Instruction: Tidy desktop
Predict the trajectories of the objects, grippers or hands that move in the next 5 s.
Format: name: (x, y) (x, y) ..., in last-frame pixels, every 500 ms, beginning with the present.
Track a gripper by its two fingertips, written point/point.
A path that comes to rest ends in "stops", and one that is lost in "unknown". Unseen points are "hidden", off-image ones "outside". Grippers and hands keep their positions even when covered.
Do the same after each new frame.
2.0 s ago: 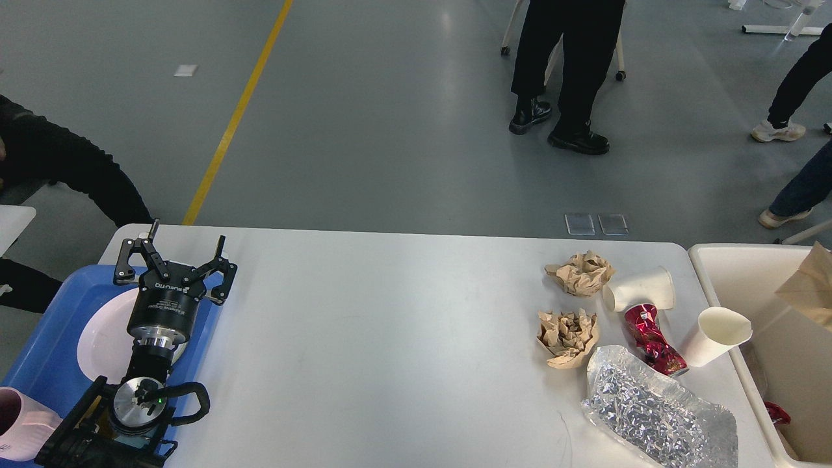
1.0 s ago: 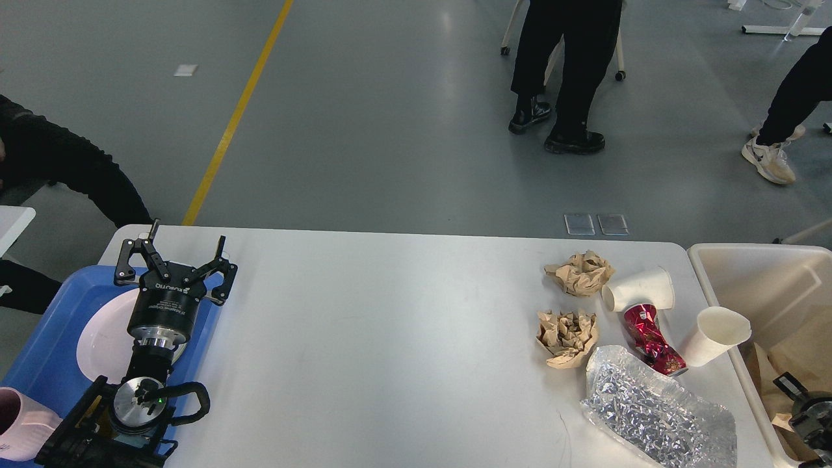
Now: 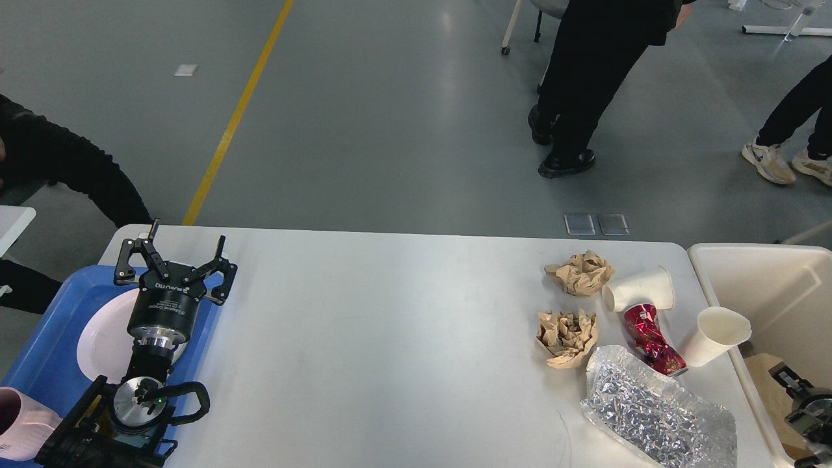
crinkled silver foil sheet: (658, 412) (658, 412) (658, 412) (658, 412) (658, 412) (658, 412) (669, 410) (675, 409) (675, 410) (675, 412) (680, 415)
robot's right gripper: (789, 375)/outside (812, 335)/outside (668, 257)/(734, 279) (612, 307)/(689, 314) (610, 322)/(680, 330) (594, 424)/(639, 414) (597, 467)/(629, 446) (603, 437)/(638, 416) (631, 440)/(641, 434) (639, 439)/(639, 439) (632, 435)/(632, 435)

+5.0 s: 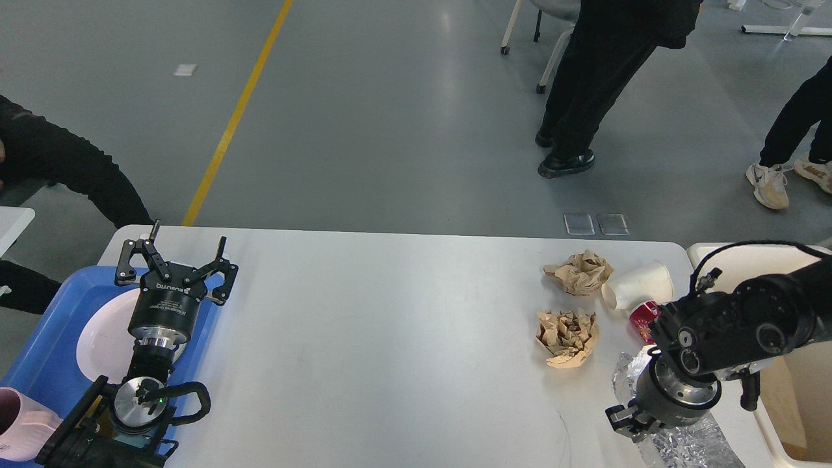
crinkled silver foil sheet: (677, 419) (720, 364) (773, 319) (825, 311) (817, 371) (808, 402) (801, 407) (794, 413) (770, 388) hidden hidden
robot's right gripper: (633, 439)/(633, 439) (649, 330)/(649, 330) (710, 269)/(710, 269) outside outside outside (821, 376)/(821, 376) (788, 369)/(829, 410) (796, 361)/outside (831, 314)/outside (681, 236)/(748, 254)

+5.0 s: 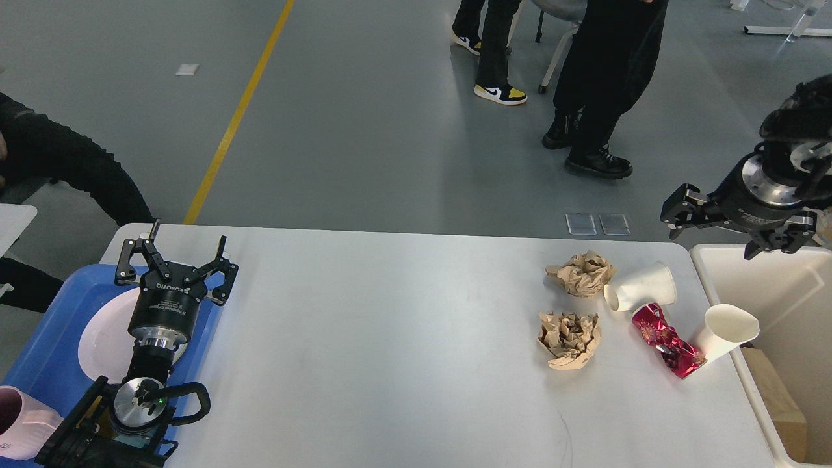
crumpled brown paper ball: (568, 338) (568, 338) (568, 338) (568, 338) (563, 340) (554, 352) (547, 354) (544, 364) (558, 357) (588, 341) (618, 326)
robot's right gripper: (677, 235)/(745, 253) (607, 279)/(688, 285) (576, 286)/(653, 290) (554, 299)/(612, 316) (545, 311)/(594, 330) (533, 327)/(580, 346) (528, 327)/(575, 347) (545, 351)/(552, 354) (542, 361)/(542, 361) (577, 327)/(577, 327) (609, 311)/(609, 311)

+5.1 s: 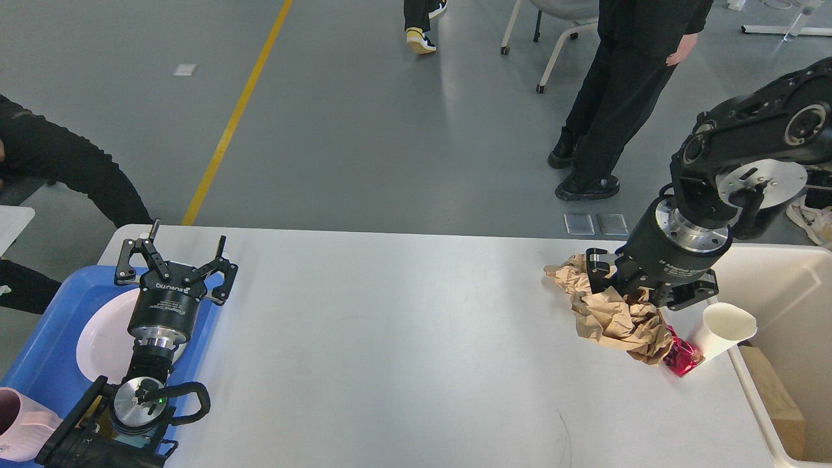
crumpled brown paper ball: (623, 324) (797, 293) (797, 353) (797, 411) (796, 409) hidden hidden hidden hidden hidden hidden
robot's right gripper: (621, 304)/(621, 304) (805, 282)/(805, 282) outside (831, 407)/(831, 407) (812, 380)/outside (812, 381)/outside outside (716, 206)/(783, 224) (642, 255)/(722, 253) (661, 277)/(744, 280) (710, 260)/(794, 277)

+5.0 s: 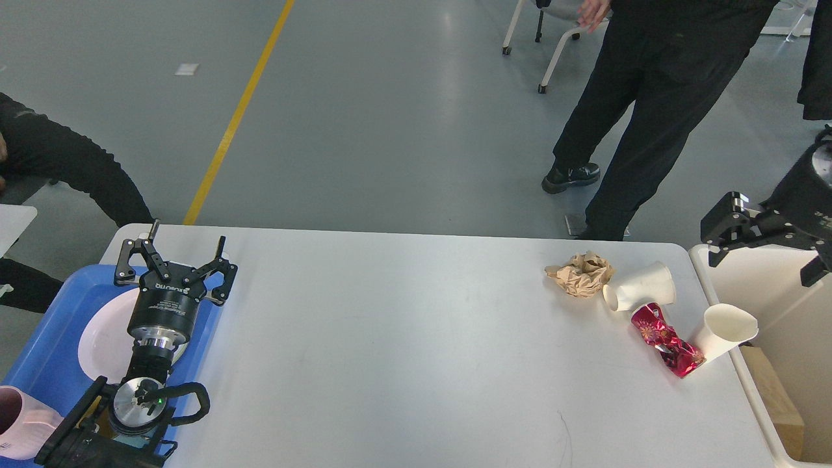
white paper cup: (720, 331) (720, 331) (720, 332) (718, 333) (723, 339) (730, 335) (774, 315) (779, 315) (814, 309) hidden hidden
robot's right gripper: (708, 261)/(792, 276) (762, 300)/(824, 342) (726, 310)/(777, 351) (719, 326)/(751, 354) (739, 350)/(739, 350) (747, 346)/(747, 346) (803, 331)/(803, 331) (803, 316)/(803, 316) outside outside outside

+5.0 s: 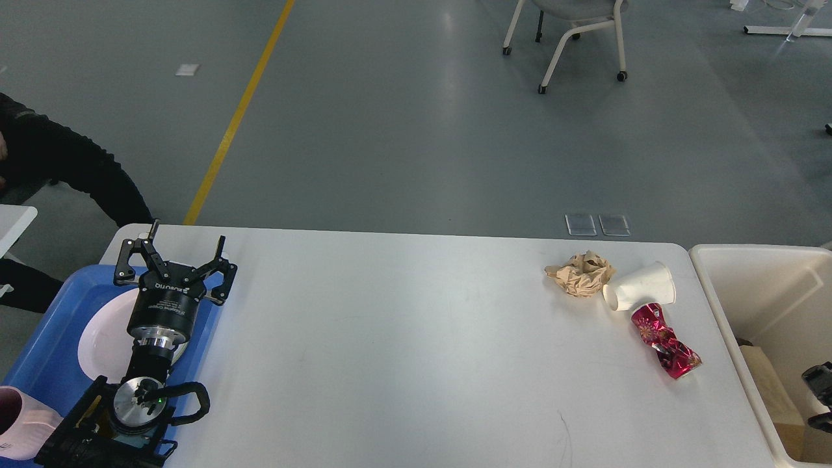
white paper cup: hidden (814, 423) (796, 435) (793, 443) (792, 444) (792, 445) (792, 445) (792, 445) (792, 445) hidden hidden
robot's right gripper: outside outside (829, 396)/outside (826, 343)/outside (713, 242)/(781, 262) (667, 268)/(754, 266) (674, 263)/(758, 269) (617, 237)/(679, 256) (568, 256)/(611, 281) (573, 257)/(611, 288) (575, 267)/(601, 296)

